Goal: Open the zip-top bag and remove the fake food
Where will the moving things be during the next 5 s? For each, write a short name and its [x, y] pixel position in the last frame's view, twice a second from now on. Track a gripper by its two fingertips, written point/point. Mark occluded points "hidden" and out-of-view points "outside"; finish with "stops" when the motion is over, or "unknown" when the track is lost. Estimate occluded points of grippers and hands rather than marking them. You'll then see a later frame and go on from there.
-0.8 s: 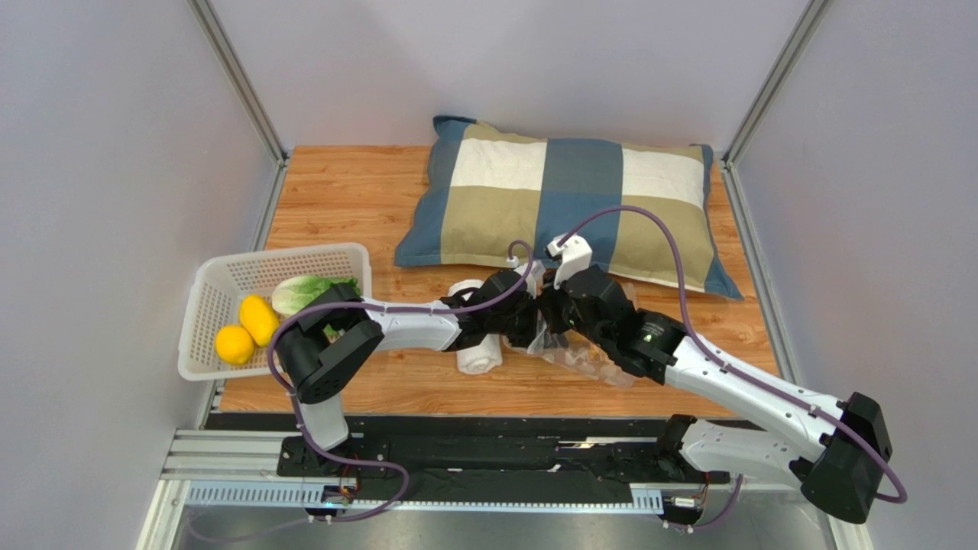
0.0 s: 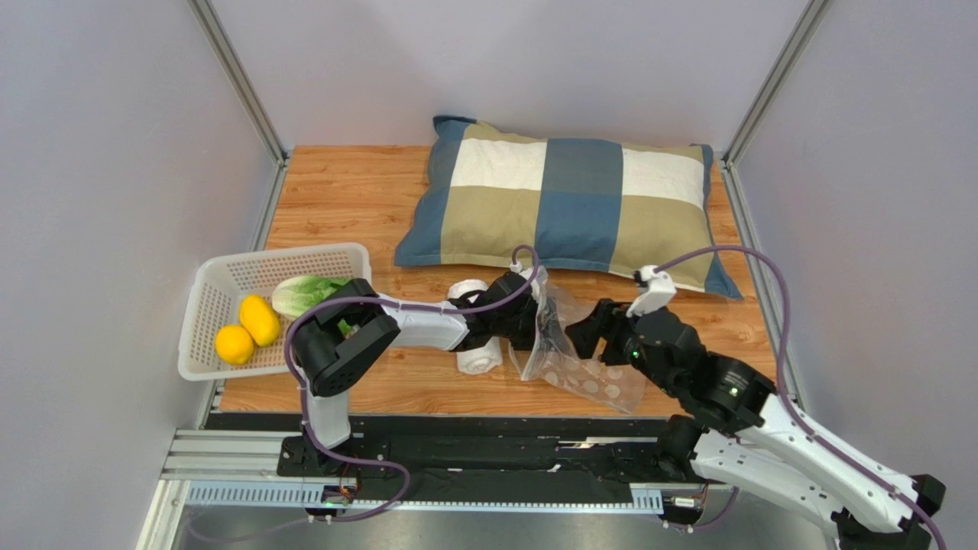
orange knobbly fake food: hidden [595, 342] [597, 343] [593, 334] [592, 331] [597, 328] [591, 329] [576, 337] [568, 336] [541, 346] [514, 322]
robot's left gripper: [551, 349]/[569, 349] [553, 348]/[571, 348] [558, 346]/[575, 348] [566, 337]/[583, 340] [558, 329]/[578, 333] [558, 329]/[578, 333] [555, 321]/[579, 324] [563, 316]/[574, 318] [570, 313]/[570, 313] [546, 328]/[546, 328] [518, 308]/[518, 308]
robot's right gripper: [568, 328]/[597, 328] [643, 321]/[651, 325] [630, 334]/[630, 334] [614, 333]/[614, 333] [611, 328]/[611, 328] [609, 302]/[609, 302] [596, 313]/[596, 313] [592, 332]/[592, 332] [601, 332]/[601, 332] [622, 336]/[622, 336] [631, 337]/[631, 337]

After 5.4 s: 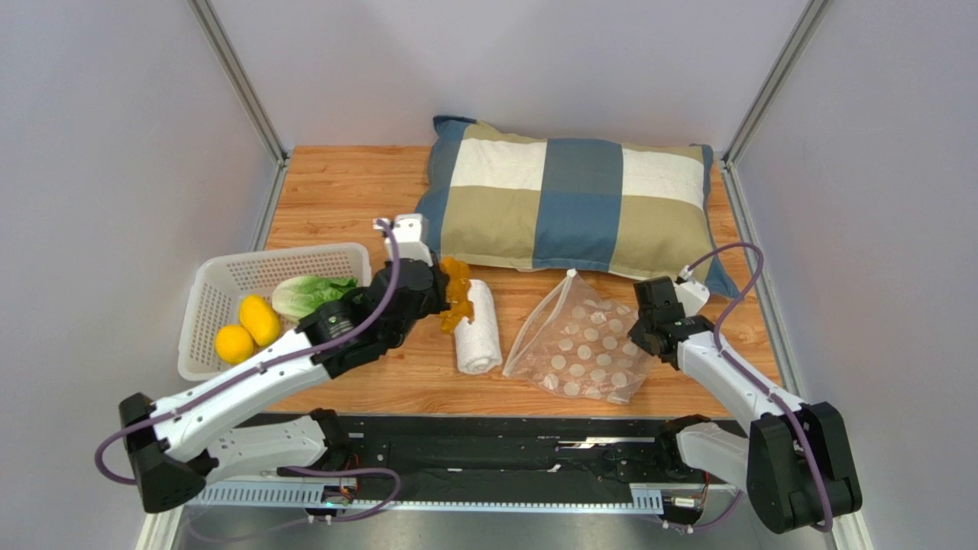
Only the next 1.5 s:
orange knobbly fake food: [455, 295] [343, 318] [318, 343] hidden
robot's left gripper: [448, 276]/[448, 276] [311, 284]/[311, 284] [294, 322]/[326, 288] [415, 301]/[452, 296]
robot's right gripper: [642, 336]/[643, 336] [650, 306]/[650, 307] [564, 326]/[566, 326] [582, 335]/[608, 337]

